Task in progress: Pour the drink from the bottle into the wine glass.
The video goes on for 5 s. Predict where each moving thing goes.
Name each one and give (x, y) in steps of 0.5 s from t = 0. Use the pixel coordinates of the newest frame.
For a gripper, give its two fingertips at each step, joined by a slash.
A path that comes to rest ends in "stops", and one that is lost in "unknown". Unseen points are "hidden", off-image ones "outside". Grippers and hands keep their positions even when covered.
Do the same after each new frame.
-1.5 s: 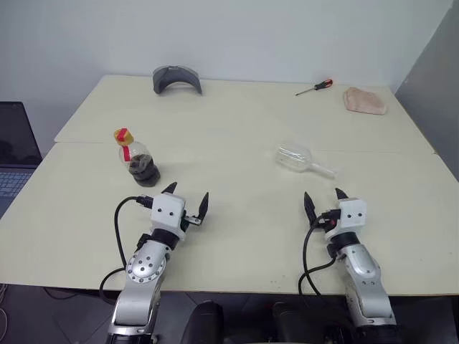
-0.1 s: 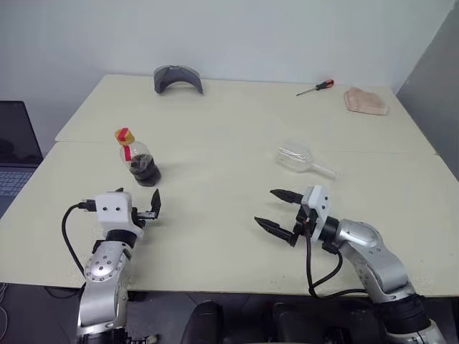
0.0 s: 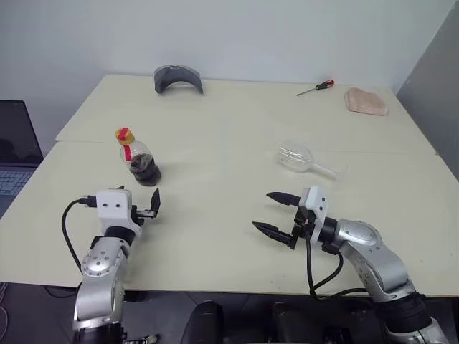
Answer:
plastic bottle of dark drink: (138, 159) (138, 159) (138, 159) (146, 157) (226, 184) (252, 201) (254, 206) (259, 212) (264, 210) stops
yellow bottle cap with red tape: (124, 135) (124, 135) (124, 135) (134, 135) (222, 162) (254, 181) (258, 186) (263, 193) (269, 192) stops
left gripper: (123, 186)/(158, 188) (126, 173)/(159, 175) (130, 161)/(159, 162) (136, 156)/(162, 158) (225, 184)/(239, 197) (253, 199)/(264, 215) (256, 204)/(267, 218) (260, 209)/(270, 225) (264, 207)/(273, 224) stops
right gripper: (252, 222)/(266, 194) (246, 220)/(258, 189) (240, 217)/(250, 184) (238, 212)/(249, 179) (248, 207)/(260, 173) (246, 199)/(260, 168) (249, 190)/(256, 173) (257, 198)/(257, 182) (258, 206)/(268, 176) (256, 195)/(273, 170) (261, 191)/(269, 180)

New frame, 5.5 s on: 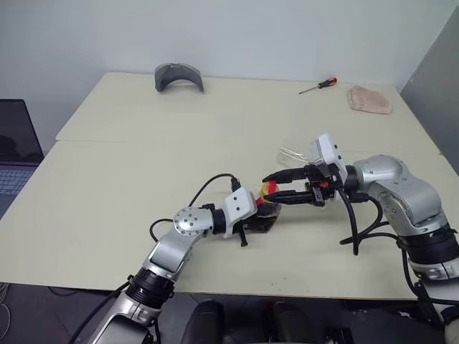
plastic bottle of dark drink: (265, 209) (268, 211) (269, 210) (269, 210) (269, 210) (269, 210) (269, 210) (269, 210) (268, 213) (270, 212) (245, 191)
yellow bottle cap with red tape: (270, 191) (275, 194) (277, 192) (277, 194) (278, 195) (278, 195) (278, 193) (280, 187) (335, 207) (354, 226) (352, 225)
left gripper: (266, 206)/(275, 222) (269, 207)/(278, 223) (270, 206)/(279, 222) (270, 206)/(279, 222) (270, 207)/(279, 222) (270, 207)/(279, 223) (270, 207)/(279, 223) (270, 206)/(278, 222) (268, 209)/(277, 225) (270, 207)/(281, 224) (245, 189)/(257, 202)
right gripper: (264, 197)/(262, 180) (254, 202)/(270, 170) (279, 199)/(296, 170) (270, 205)/(283, 172) (265, 200)/(281, 170) (267, 206)/(282, 176) (269, 203)/(281, 177) (270, 191)/(280, 178) (326, 208)/(336, 201) (343, 226)/(356, 219) (321, 209)/(339, 188)

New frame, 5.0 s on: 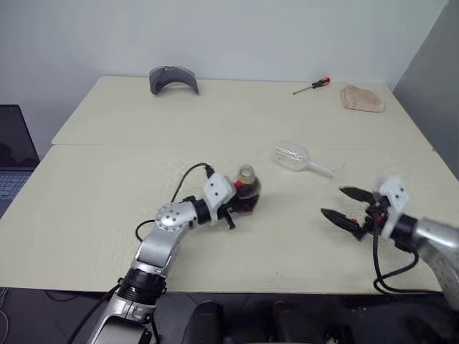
plastic bottle of dark drink: (245, 191) (169, 159) (164, 157) (162, 157) (159, 157) (158, 157) stops
clear wine glass: (306, 161) (306, 161) (306, 161) (306, 161) (306, 161) (304, 162) (303, 162) (297, 160) (274, 146) (258, 149) (249, 153)
left gripper: (245, 189)/(257, 202) (159, 159)/(181, 161) (153, 158)/(180, 159) (172, 168)/(202, 179) (202, 179)/(225, 201) (210, 178)/(233, 201) (218, 178)/(240, 201) (221, 177)/(243, 200) (210, 179)/(232, 199) (206, 174)/(230, 193) (206, 166)/(230, 187)
right gripper: (321, 209)/(339, 188) (237, 204)/(250, 174) (229, 204)/(242, 174) (265, 196)/(277, 167) (310, 186)/(322, 159) (309, 180)/(318, 159) (308, 175)/(314, 159) (300, 170)/(305, 160) (270, 161)/(280, 157) (252, 162)/(263, 160) (248, 169)/(261, 164)

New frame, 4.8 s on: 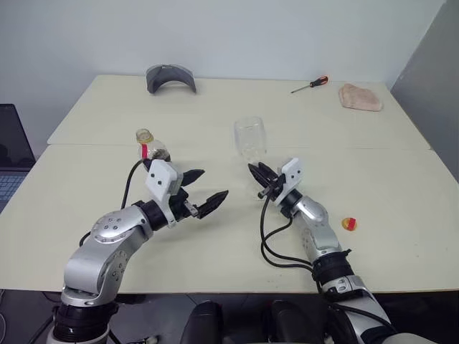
clear wine glass: (253, 153) (244, 154) (238, 154) (238, 154) (238, 154) (238, 154) (237, 154) (237, 152) (252, 160) (261, 168) (262, 168)
left gripper: (204, 171)/(229, 191) (208, 160)/(232, 183) (208, 159)/(232, 182) (198, 177)/(221, 198) (192, 185)/(214, 206) (189, 187)/(211, 209) (190, 188)/(211, 210) (192, 189)/(213, 211) (202, 187)/(222, 211) (210, 186)/(229, 210) (212, 186)/(231, 211)
right gripper: (248, 164)/(258, 162) (249, 177)/(265, 166) (253, 179)/(274, 163) (260, 166)/(284, 146) (247, 156)/(271, 138) (228, 155)/(251, 140) (226, 161)/(245, 146) (236, 160)/(247, 148) (265, 167)/(269, 158) (278, 172)/(283, 162) (270, 181)/(275, 160)

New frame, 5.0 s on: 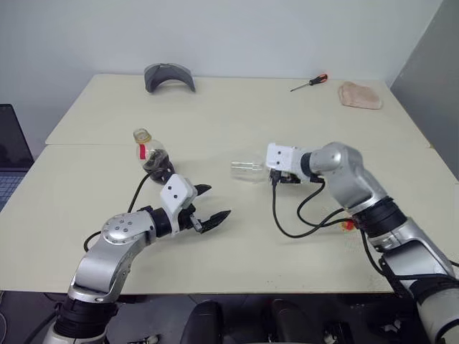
clear wine glass: (262, 168) (262, 168) (259, 168) (255, 156) (252, 144) (264, 152) (285, 165) (241, 212) (192, 235) (140, 241) (134, 242)
left gripper: (212, 186)/(231, 211) (213, 186)/(232, 210) (213, 188)/(232, 211) (207, 183)/(227, 205) (202, 178)/(223, 198) (203, 175)/(224, 196) (205, 173)/(227, 195) (205, 172)/(227, 193) (208, 173)/(228, 192) (213, 175)/(230, 190) (208, 168)/(224, 180)
right gripper: (270, 181)/(275, 160) (265, 181)/(270, 161) (261, 182)/(265, 159) (256, 169)/(262, 157) (252, 156)/(259, 154) (257, 173)/(268, 168) (262, 194)/(280, 183) (262, 194)/(284, 182) (266, 193)/(289, 182) (272, 192)/(294, 183) (276, 191)/(299, 182)

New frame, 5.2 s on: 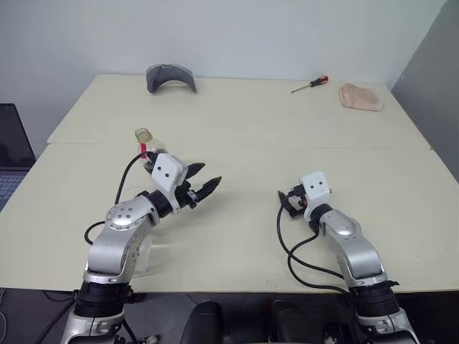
clear wine glass: (133, 242) (133, 242) (133, 242) (133, 242) (133, 242) (151, 239) (173, 235) (200, 230) (223, 225) (234, 223) (238, 223)
left gripper: (205, 164)/(222, 177) (191, 165)/(215, 183) (163, 184)/(186, 204) (120, 195)/(139, 205) (92, 222)/(107, 231) (110, 237)/(122, 247) (145, 235)/(152, 248) (167, 229)/(175, 242) (177, 223)/(185, 234) (175, 216)/(185, 226) (171, 211)/(181, 220)
right gripper: (278, 191)/(301, 181) (270, 191)/(293, 175) (263, 201)/(282, 180) (260, 209)/(275, 185) (260, 210)/(274, 184) (261, 215)/(273, 189) (263, 217)/(276, 191) (268, 225)/(279, 196) (273, 240)/(279, 209) (270, 231)/(275, 199) (259, 196)/(267, 164)

